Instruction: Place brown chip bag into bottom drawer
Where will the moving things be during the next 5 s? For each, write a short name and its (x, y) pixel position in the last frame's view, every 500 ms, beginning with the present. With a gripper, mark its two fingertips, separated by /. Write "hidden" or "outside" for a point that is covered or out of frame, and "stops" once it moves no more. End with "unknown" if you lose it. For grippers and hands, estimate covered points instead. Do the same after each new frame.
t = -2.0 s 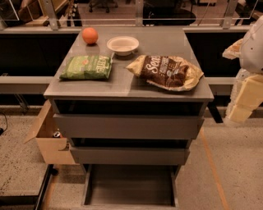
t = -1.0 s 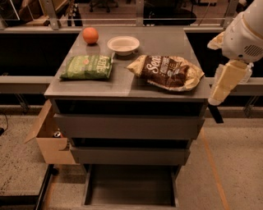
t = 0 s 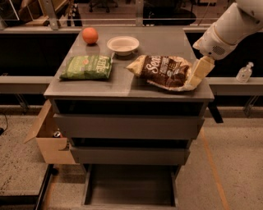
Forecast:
brown chip bag: (166, 72) (166, 72) (165, 71) (164, 69) (167, 75) (168, 81) (167, 84) (164, 96) (160, 126) (159, 157) (159, 166)
robot gripper: (189, 87)/(188, 80) (180, 85)/(181, 75) (175, 81)/(176, 72) (177, 74)/(178, 69) (181, 72)/(181, 68) (183, 74)/(183, 70) (182, 76)/(182, 72) (180, 88)/(180, 84) (177, 119)/(177, 114) (175, 152)/(176, 146) (174, 163)/(175, 157)

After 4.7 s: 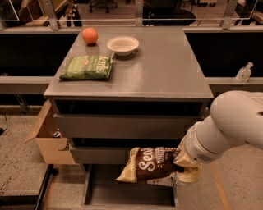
brown chip bag: (159, 166) (159, 167) (155, 171) (150, 178) (148, 182) (148, 183) (147, 183) (141, 182) (135, 185) stops
robot gripper: (175, 162)/(175, 157) (174, 163)/(175, 158) (170, 168)/(171, 163) (163, 177)/(165, 171) (159, 181)/(161, 176) (157, 183)/(159, 178) (157, 183)/(158, 177) (151, 183)/(153, 178) (146, 186)/(148, 180) (144, 187)/(146, 182) (144, 186)/(145, 181)

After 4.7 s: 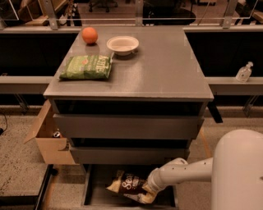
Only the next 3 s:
brown chip bag: (133, 186) (134, 184) (135, 183) (136, 181) (135, 181) (135, 182) (133, 183)
robot gripper: (143, 187)/(145, 182) (144, 186)/(145, 181) (144, 184)/(145, 179) (144, 183)/(145, 178) (144, 183)/(145, 178) (143, 185)/(146, 177) (140, 193)/(146, 177)

